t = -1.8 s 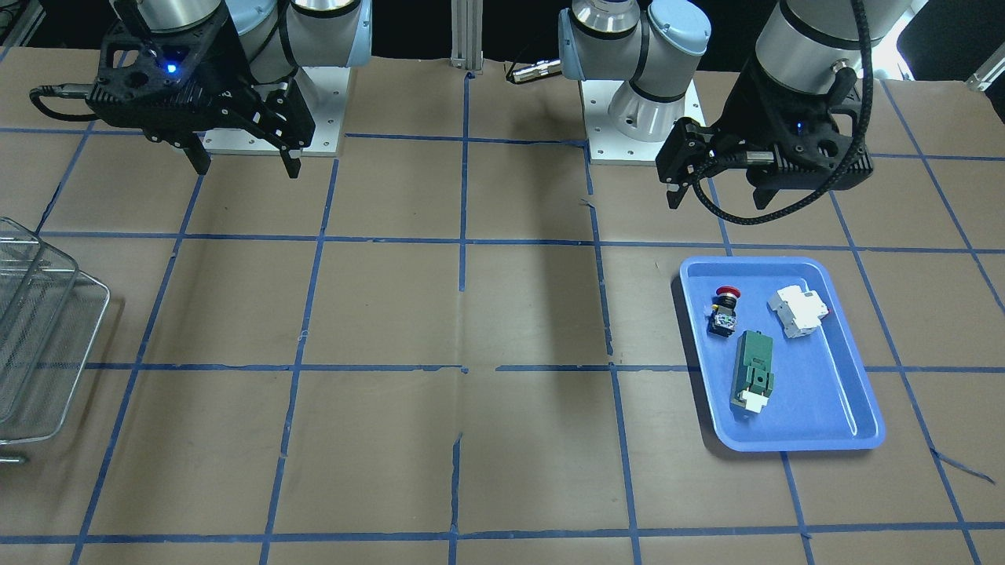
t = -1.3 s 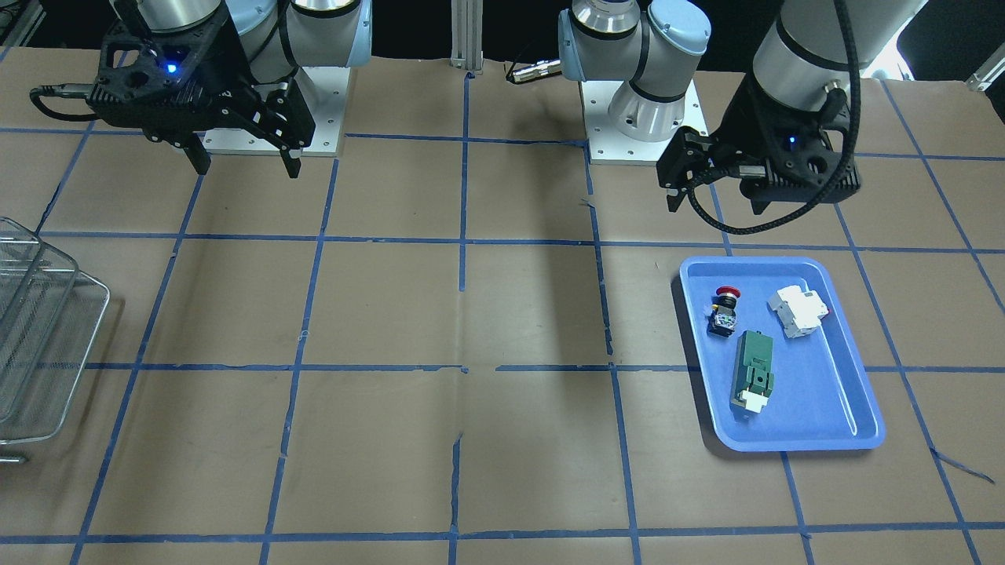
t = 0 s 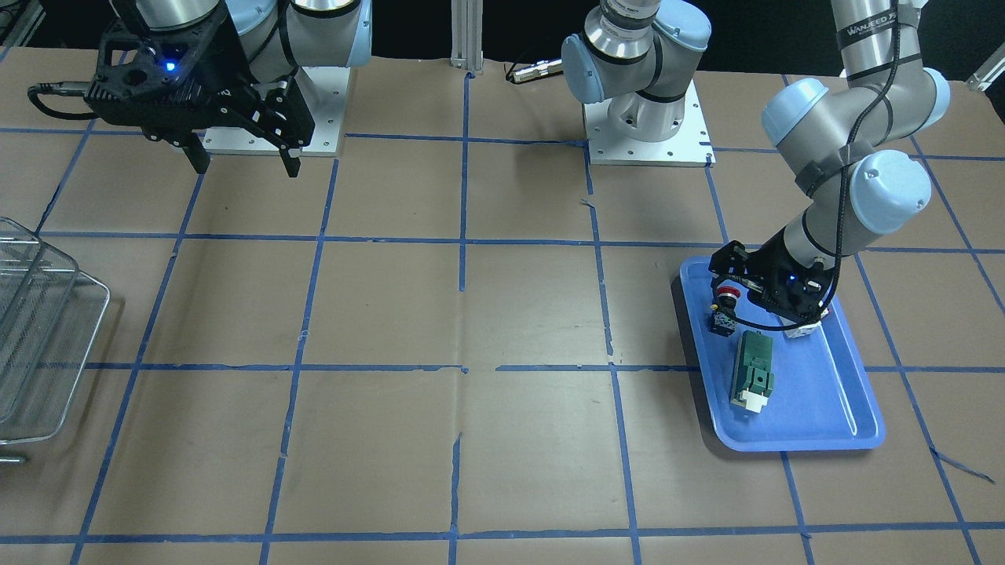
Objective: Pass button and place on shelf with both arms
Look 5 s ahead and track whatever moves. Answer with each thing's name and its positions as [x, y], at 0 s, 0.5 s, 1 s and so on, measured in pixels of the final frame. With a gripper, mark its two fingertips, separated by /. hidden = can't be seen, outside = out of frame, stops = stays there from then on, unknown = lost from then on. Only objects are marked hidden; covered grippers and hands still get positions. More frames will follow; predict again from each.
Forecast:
red-capped black push button: [724, 311] [724, 311] [724, 311] [717, 306] [703, 297] [688, 287] [569, 229] [446, 170] [402, 160] [391, 165] [384, 162]
robot's left gripper: [766, 307]/[715, 285] [757, 312]/[711, 289] [744, 315]/[701, 293] [729, 311]/[711, 302] [743, 315]/[726, 307] [702, 295]/[683, 281] [534, 222]/[521, 203] [439, 175]/[429, 155] [416, 170]/[406, 149] [412, 186]/[403, 166] [404, 183]/[397, 162]
robot's right gripper: [295, 174]/[213, 171] [295, 174]/[213, 170] [295, 174]/[214, 171] [294, 175]/[213, 172] [260, 181]/[177, 176] [151, 183]/[67, 173] [117, 180]/[46, 177] [122, 180]/[87, 198] [158, 173]/[147, 210] [219, 120]/[226, 167] [275, 149]/[281, 196]

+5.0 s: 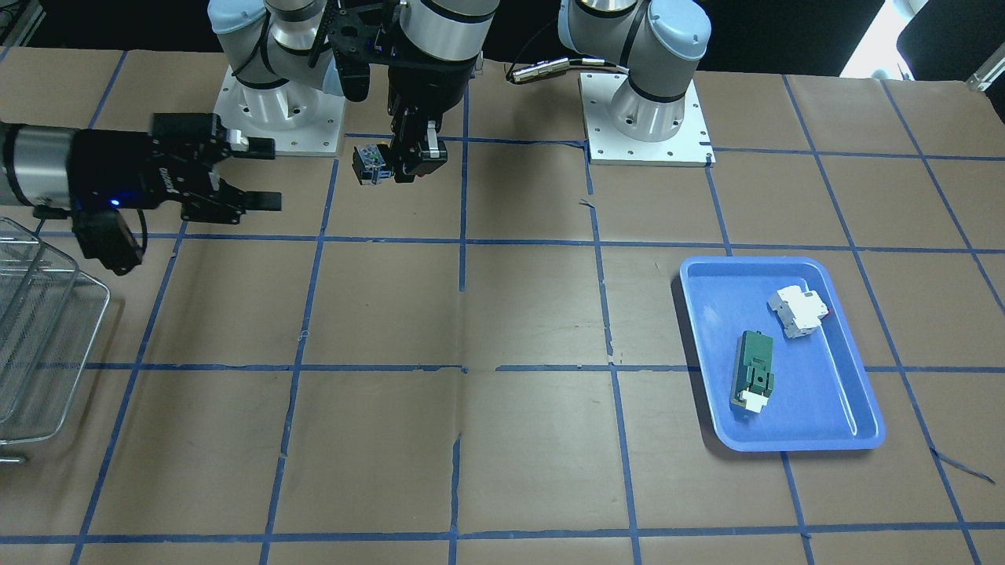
red-capped black push button: [383, 162] [381, 159] [378, 155] [377, 154] [377, 154] [329, 183] [270, 219] [228, 245] hidden hidden hidden
robot's left gripper: [403, 182]/[397, 161] [397, 177]/[392, 157] [393, 176]/[389, 155] [393, 176]/[388, 156] [394, 178]/[390, 156] [401, 189]/[386, 135] [441, 185]/[414, 126] [591, 219]/[534, 168] [704, 218]/[631, 189] [731, 215]/[654, 205] [725, 212]/[649, 213]
robot's right gripper: [281, 151]/[286, 198] [353, 160]/[352, 208] [359, 137]/[356, 183] [365, 132]/[362, 169] [367, 135]/[365, 153] [362, 137]/[360, 156] [302, 175]/[296, 194] [173, 243]/[155, 258] [4, 274]/outside outside outside

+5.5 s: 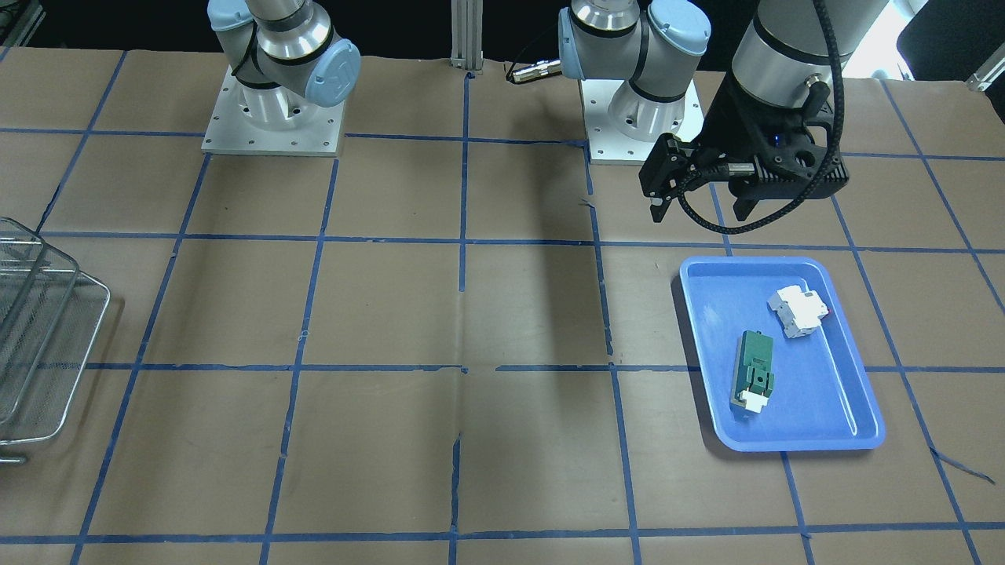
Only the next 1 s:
robot's right gripper: outside [118, 187]/[29, 204] [288, 173]/[204, 173]

